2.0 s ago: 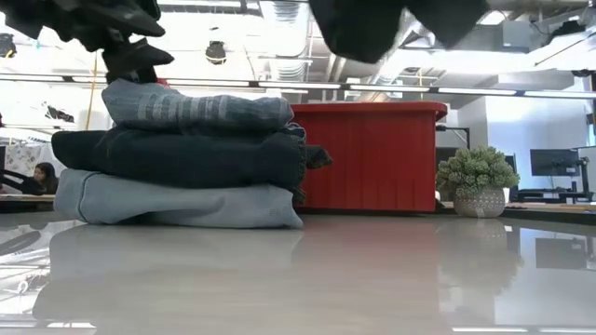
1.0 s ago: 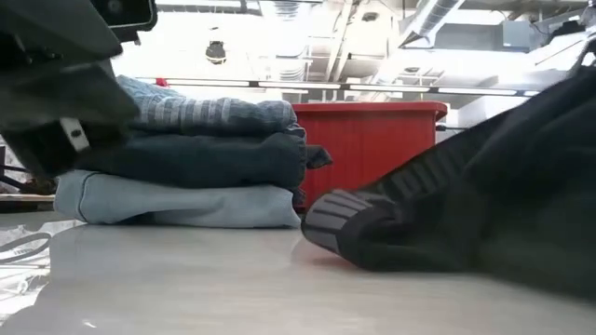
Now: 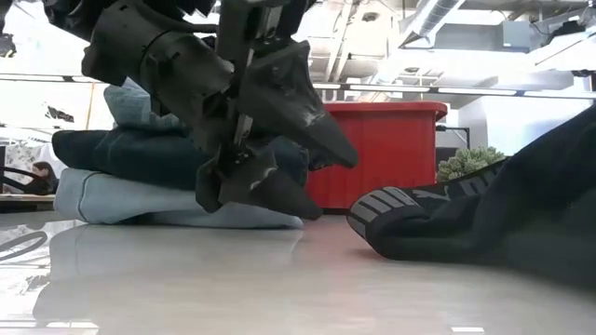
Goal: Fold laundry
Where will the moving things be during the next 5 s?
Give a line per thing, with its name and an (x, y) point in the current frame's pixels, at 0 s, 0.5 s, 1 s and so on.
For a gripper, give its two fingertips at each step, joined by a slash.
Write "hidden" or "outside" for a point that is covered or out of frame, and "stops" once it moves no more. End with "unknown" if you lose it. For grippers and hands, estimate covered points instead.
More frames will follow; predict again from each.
black Puma boxer shorts: (508, 212) (508, 212) (508, 212) (508, 205) (377, 197) (247, 189) (116, 181) (128, 172) (140, 163) (253, 122) (319, 93)
robot's left gripper: (317, 213)/(349, 164) (325, 217)/(355, 164) (371, 244)/(415, 211) (397, 222)/(398, 221) outside outside outside outside outside outside outside
robot's right gripper: outside outside outside outside outside outside (341, 145)/(350, 174) (292, 168)/(322, 216) (300, 88)/(301, 91) outside outside

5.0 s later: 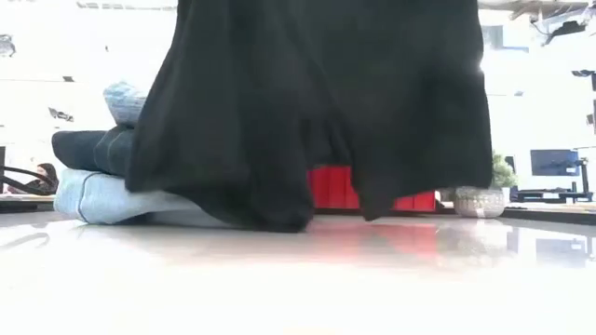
black Puma boxer shorts: (319, 93) (297, 119) (284, 135) (284, 135) (284, 135) (281, 138) (277, 142) (375, 141) (398, 70) (352, 28) (429, 27)

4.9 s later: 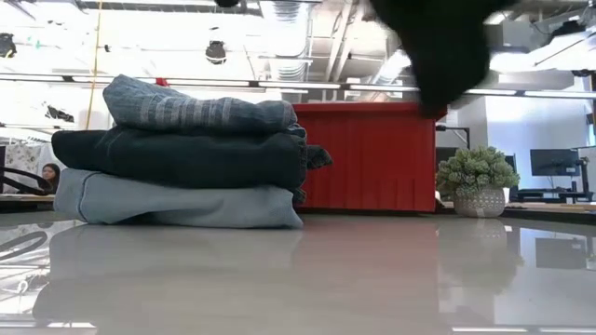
black Puma boxer shorts: (438, 28) (396, 26) (354, 23) (335, 26) (317, 29) (298, 33) (224, 52) (150, 72) (149, 56) (155, 55) (144, 66)

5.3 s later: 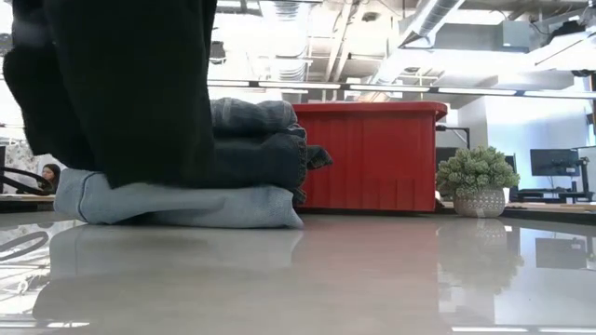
black Puma boxer shorts: (116, 74) (163, 74) (252, 84) (341, 94) (412, 65) (421, 126) (391, 161) (376, 205) (382, 214) (400, 214) (396, 214)
robot's left gripper: outside outside outside outside outside (310, 36)/(310, 36) (139, 95)/(27, 59) (294, 18)/outside (410, 20)/outside (424, 77)/(491, 18) (428, 157)/(508, 121)

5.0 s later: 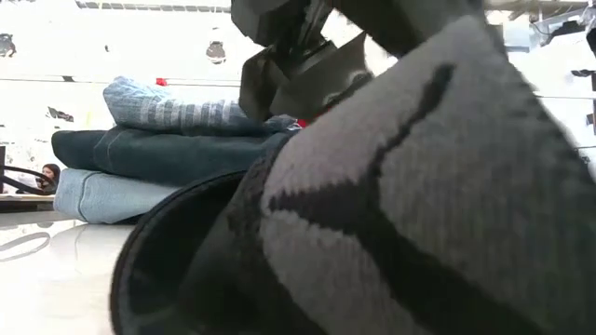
black Puma boxer shorts: (396, 214) (415, 200) (435, 185) (442, 177) (428, 177) (444, 177) (448, 177) (459, 177) (461, 177) (480, 140) (522, 101)
robot's left gripper: (428, 157)/(508, 121) (371, 218)/(420, 211) (507, 77)/(507, 77) outside outside outside outside outside (556, 68)/outside outside outside

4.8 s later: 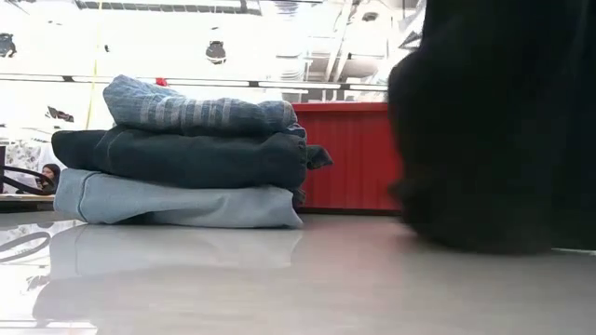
black Puma boxer shorts: (508, 116) (545, 79) (540, 93) (542, 89) (544, 85) (545, 85) (546, 87) (547, 88) (499, 107) (452, 126) (422, 116)

